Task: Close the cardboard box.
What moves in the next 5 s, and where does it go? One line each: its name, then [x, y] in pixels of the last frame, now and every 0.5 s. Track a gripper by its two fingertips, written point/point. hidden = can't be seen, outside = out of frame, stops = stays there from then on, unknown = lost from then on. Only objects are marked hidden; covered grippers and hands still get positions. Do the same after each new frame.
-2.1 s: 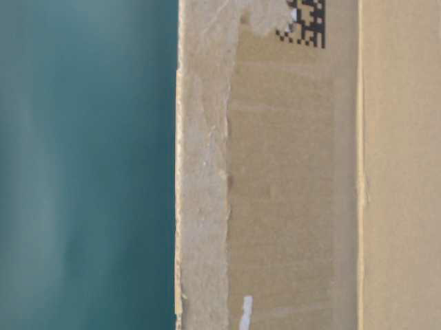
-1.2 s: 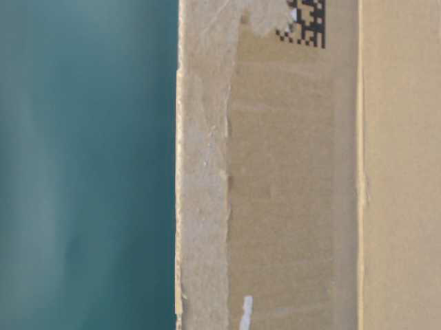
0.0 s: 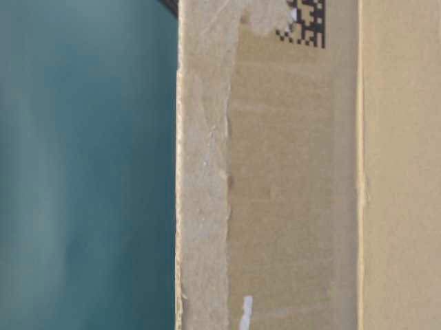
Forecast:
cardboard box: [309, 165] [309, 165] [309, 165] [309, 165] [309, 165] [309, 165] [309, 165] [309, 165] [309, 165] [318, 165] [323, 168]
left gripper: outside outside [286, 272]/[286, 275] [279, 227]/[280, 231] [279, 176]/[282, 179] [292, 172]/[296, 174] [293, 172]/[297, 175] [296, 177]/[300, 179] [298, 178]/[301, 181] [298, 178]/[301, 181] [270, 163]/[275, 166]
right gripper: [217, 49]/[220, 45] [231, 103]/[235, 99] [270, 86]/[275, 82] [279, 82]/[283, 78] [279, 82]/[283, 78] [266, 89]/[270, 85] [152, 89]/[164, 85] outside outside [218, 39]/[228, 34] [254, 52]/[264, 48]

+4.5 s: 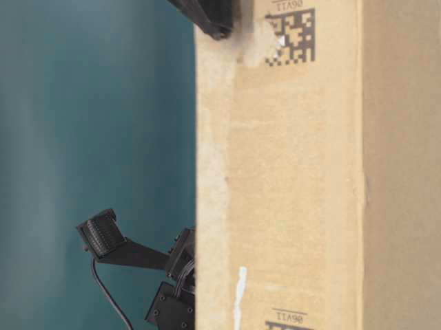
cardboard box: [318, 165] [324, 168] [329, 171] [331, 172] [331, 172] [328, 172] [326, 172] [337, 171] [360, 169] stops
left gripper: [298, 178]/[301, 181] [269, 162]/[274, 165] [240, 146]/[247, 149] [168, 150]/[175, 153] [177, 178]/[182, 182] [201, 191]/[204, 196] [204, 198]/[206, 204] [226, 217]/[229, 224] [276, 227]/[281, 237] [290, 232]/[296, 240] [288, 231]/[295, 240]
right gripper: [218, 39]/[228, 34] [255, 53]/[265, 49] [293, 67]/[303, 63] [307, 75]/[317, 70] [307, 76]/[316, 71] [307, 76]/[316, 71] [307, 76]/[316, 71] [306, 76]/[316, 71] [304, 78]/[314, 73] [298, 82]/[307, 77] [294, 85]/[304, 79]

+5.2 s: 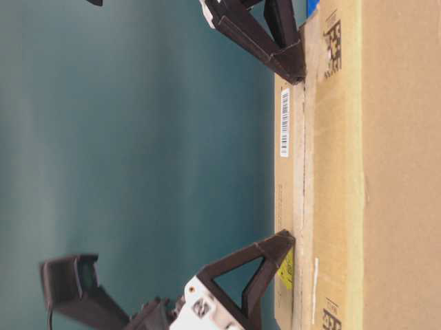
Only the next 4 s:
left gripper: [287, 231]/[294, 239] [269, 285]/[279, 290] [264, 316]/[275, 319] [278, 312]/[289, 316] [292, 309]/[302, 313] [294, 307]/[304, 312] stops

